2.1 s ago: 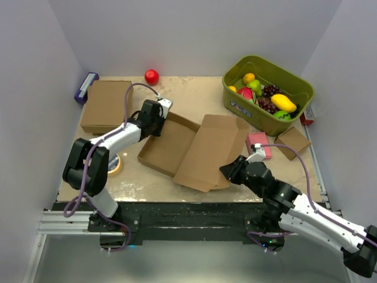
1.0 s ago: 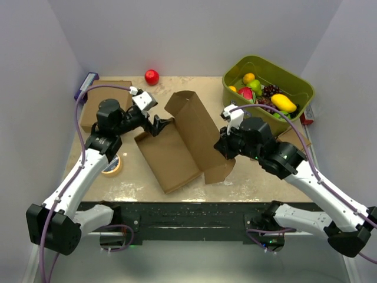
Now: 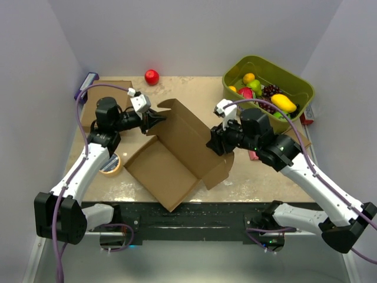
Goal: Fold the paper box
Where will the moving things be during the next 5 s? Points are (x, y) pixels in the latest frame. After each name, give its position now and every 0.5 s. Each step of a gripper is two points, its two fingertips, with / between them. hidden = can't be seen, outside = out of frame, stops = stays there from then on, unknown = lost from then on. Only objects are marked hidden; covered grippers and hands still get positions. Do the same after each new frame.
brown cardboard box with hinged lid: (178, 154) (180, 147) (181, 141) (184, 137) (189, 134) (192, 134) (193, 135) stops
tape roll with blue label: (111, 165) (111, 165) (111, 165) (111, 165) (111, 165) (110, 163) (110, 161) (110, 158) (118, 160) (131, 159) (158, 144)
robot's left gripper: (166, 117)/(166, 117) (160, 112)/(161, 112) (156, 109)/(156, 109) (158, 107)/(158, 107) (146, 106)/(159, 112) (108, 143)/(128, 137) (105, 161)/(124, 154) (113, 153)/(115, 152) (121, 154)/(121, 154) (133, 154)/(133, 154) (154, 138)/(154, 138)
robot's right gripper: (207, 144)/(216, 136) (224, 139)/(245, 131) (218, 142)/(236, 137) (222, 131)/(225, 130) (219, 127)/(232, 124) (220, 124)/(242, 119) (227, 123)/(250, 117) (228, 123)/(251, 117) (230, 123)/(252, 118) (229, 125)/(252, 120) (226, 129)/(248, 125)

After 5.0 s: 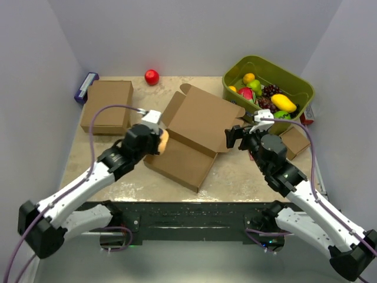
brown cardboard box with hinged lid: (194, 137) (194, 137) (194, 137) (194, 137) (194, 137) (194, 137) (197, 141) (197, 141) (200, 141) (200, 138) (201, 132)
tape roll with blue label: (160, 142) (173, 154) (177, 157) (177, 156) (177, 156) (177, 156) (191, 170) (193, 170) (193, 170) (191, 165) (189, 156)
robot's left gripper: (159, 139)/(159, 139) (175, 151)/(175, 151) (175, 147)/(189, 158) (149, 99)/(169, 103) (146, 105)/(161, 105) (142, 104)/(157, 105) (146, 106)/(160, 109) (149, 110)/(162, 112) (167, 118)/(168, 119) (169, 110)/(169, 110) (173, 107)/(173, 107)
robot's right gripper: (226, 129)/(248, 126) (230, 132)/(252, 130) (228, 132)/(250, 130) (234, 129)/(255, 130) (238, 123)/(254, 128) (231, 126)/(240, 129) (232, 120)/(232, 120) (233, 120)/(233, 120) (235, 121)/(235, 121) (235, 120)/(235, 120) (232, 118)/(233, 119)

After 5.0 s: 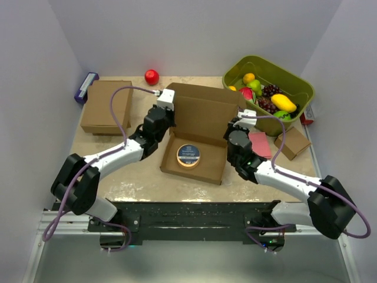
brown cardboard box with hinged lid: (201, 132) (200, 138) (199, 147) (199, 154) (200, 156) (201, 156) (200, 160) (195, 163) (192, 164) (193, 166) (194, 167)
tape roll with blue label: (188, 156) (190, 160) (191, 160) (194, 151) (195, 152) (196, 152) (194, 155) hidden hidden hidden hidden
robot's left gripper: (173, 108)/(173, 108) (173, 117)/(173, 117) (171, 127)/(171, 127) (171, 139)/(171, 139) (170, 142)/(170, 142) (170, 148)/(170, 148) (170, 154)/(170, 154) (164, 165)/(175, 169) (163, 174)/(171, 178) (170, 156)/(180, 162) (180, 166)/(188, 171)
robot's right gripper: (232, 120)/(233, 120) (231, 128)/(233, 129) (225, 140)/(232, 142) (222, 147)/(237, 152) (218, 164)/(233, 164) (234, 163)/(244, 162) (195, 156)/(208, 155) (196, 163)/(209, 163) (197, 166)/(210, 166) (198, 167)/(211, 167) (202, 168)/(216, 169)

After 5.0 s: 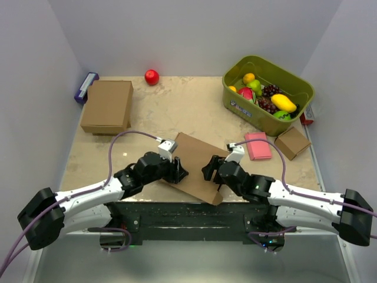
brown cardboard box with hinged lid: (194, 167) (194, 167) (194, 167) (194, 167) (194, 167) (190, 169) (190, 169) (191, 169) (194, 167) (197, 172) (201, 187)
robot's left gripper: (179, 167)/(188, 172) (181, 169)/(189, 174) (181, 161)/(192, 167) (162, 144)/(176, 148) (156, 148)/(171, 151) (153, 149)/(169, 151) (150, 158)/(165, 158) (160, 165)/(171, 165) (164, 164)/(171, 163) (171, 160)/(177, 159) (172, 166)/(176, 165)
robot's right gripper: (203, 169)/(216, 170) (202, 170)/(218, 172) (200, 165)/(219, 166) (221, 156)/(238, 160) (219, 171)/(231, 176) (222, 172)/(222, 172) (225, 172)/(225, 172) (225, 172)/(226, 172) (227, 169)/(229, 170) (219, 156)/(235, 158) (179, 186)/(197, 174)

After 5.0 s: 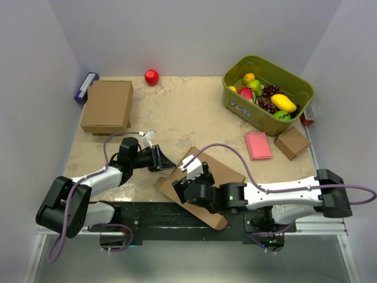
brown cardboard box with hinged lid: (201, 187) (201, 187) (196, 184) (182, 173) (185, 168) (184, 166) (183, 162) (183, 159) stops
robot's left gripper: (173, 166)/(176, 165) (163, 156)/(175, 158) (164, 152)/(177, 158) (158, 147)/(173, 152) (143, 140)/(160, 142) (142, 157)/(158, 155) (141, 160)/(157, 158) (144, 162)/(158, 159) (152, 163)/(164, 160) (152, 165)/(165, 162) (150, 166)/(163, 162)
robot's right gripper: (178, 185)/(197, 173) (212, 176)/(232, 175) (224, 187)/(244, 191) (203, 171)/(218, 177) (206, 157)/(216, 161) (211, 155)/(213, 155) (214, 155)/(214, 155) (215, 155)/(216, 155) stops

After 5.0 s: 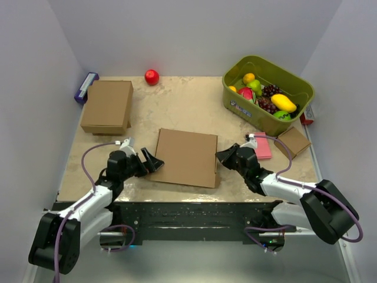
brown cardboard box with hinged lid: (186, 159) (187, 159) (188, 158) (189, 157) (191, 156) (194, 155) (196, 154) (199, 154) (199, 154) (198, 154) (196, 152)
robot's left gripper: (150, 166)/(162, 162) (155, 165)/(166, 161) (155, 168)/(167, 164) (154, 167)/(166, 163) (160, 166)/(169, 162) (162, 162)/(170, 159) (164, 161)/(171, 158) (166, 160)/(173, 157) (166, 162)/(173, 159) (165, 161)/(172, 159) (162, 160)/(171, 157)
robot's right gripper: (218, 154)/(218, 155) (218, 155)/(219, 155) (219, 154)/(219, 155) (221, 155)/(221, 155) (222, 154)/(223, 155) (225, 154)/(226, 155) (202, 162)/(220, 158) (181, 181)/(199, 169) (190, 177)/(203, 170) (194, 173)/(207, 165) (197, 169)/(202, 165)

